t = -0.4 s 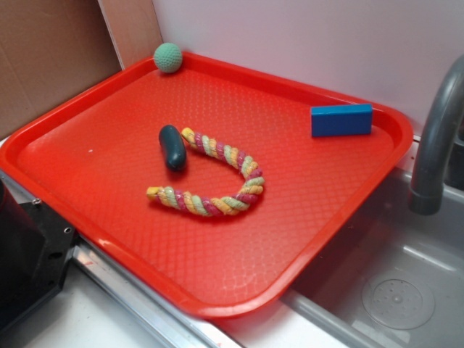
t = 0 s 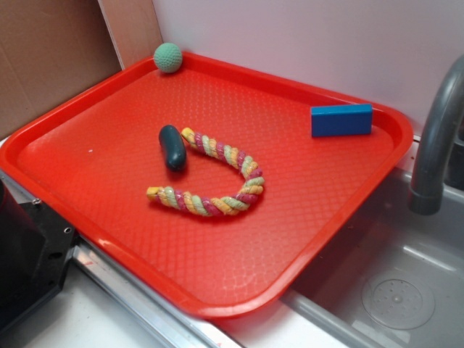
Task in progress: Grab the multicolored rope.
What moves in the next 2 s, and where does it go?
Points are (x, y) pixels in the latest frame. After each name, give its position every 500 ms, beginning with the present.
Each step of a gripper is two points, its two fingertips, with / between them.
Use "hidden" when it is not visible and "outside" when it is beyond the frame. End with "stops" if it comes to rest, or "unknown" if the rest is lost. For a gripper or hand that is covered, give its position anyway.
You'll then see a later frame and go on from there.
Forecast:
robot's right gripper: outside (103, 81)/(165, 75) (198, 143)/(256, 141) (216, 166)/(272, 161) (233, 170)/(263, 167)

